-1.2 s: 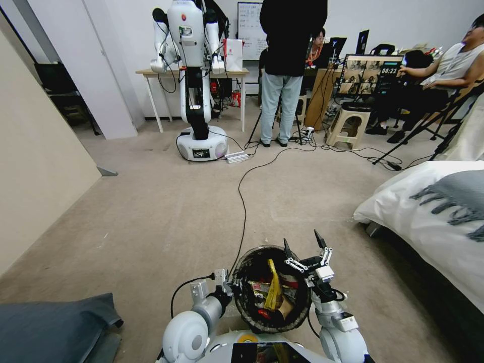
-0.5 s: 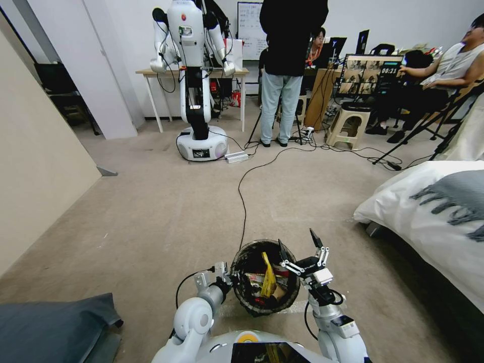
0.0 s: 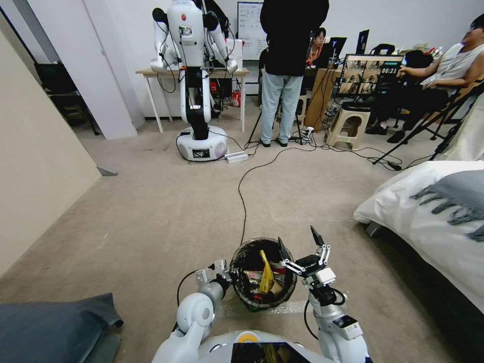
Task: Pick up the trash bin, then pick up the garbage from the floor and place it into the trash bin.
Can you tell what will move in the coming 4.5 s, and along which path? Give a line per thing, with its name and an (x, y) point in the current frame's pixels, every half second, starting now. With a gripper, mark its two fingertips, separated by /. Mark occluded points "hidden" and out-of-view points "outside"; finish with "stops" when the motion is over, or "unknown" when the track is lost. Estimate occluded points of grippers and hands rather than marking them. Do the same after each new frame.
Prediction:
trash bin with black liner: (263, 275) (262, 275) (264, 273) (267, 272) (273, 270) (278, 269) stops
robot's left gripper: (240, 267)/(240, 267) (240, 267)/(240, 267) (237, 269)/(244, 267) (231, 268)/(247, 264) (227, 261)/(245, 257) (224, 261)/(242, 256) (217, 253)/(238, 250) (199, 239)/(225, 242) (184, 238)/(213, 239) (179, 238)/(208, 239)
robot's right gripper: (309, 228)/(278, 240) (308, 230)/(277, 242) (306, 231)/(276, 244) (302, 233)/(272, 245) (300, 234)/(270, 247) (300, 232)/(270, 245) (300, 231)/(270, 244) (327, 229)/(294, 233) (347, 236)/(313, 233) (348, 237)/(314, 234)

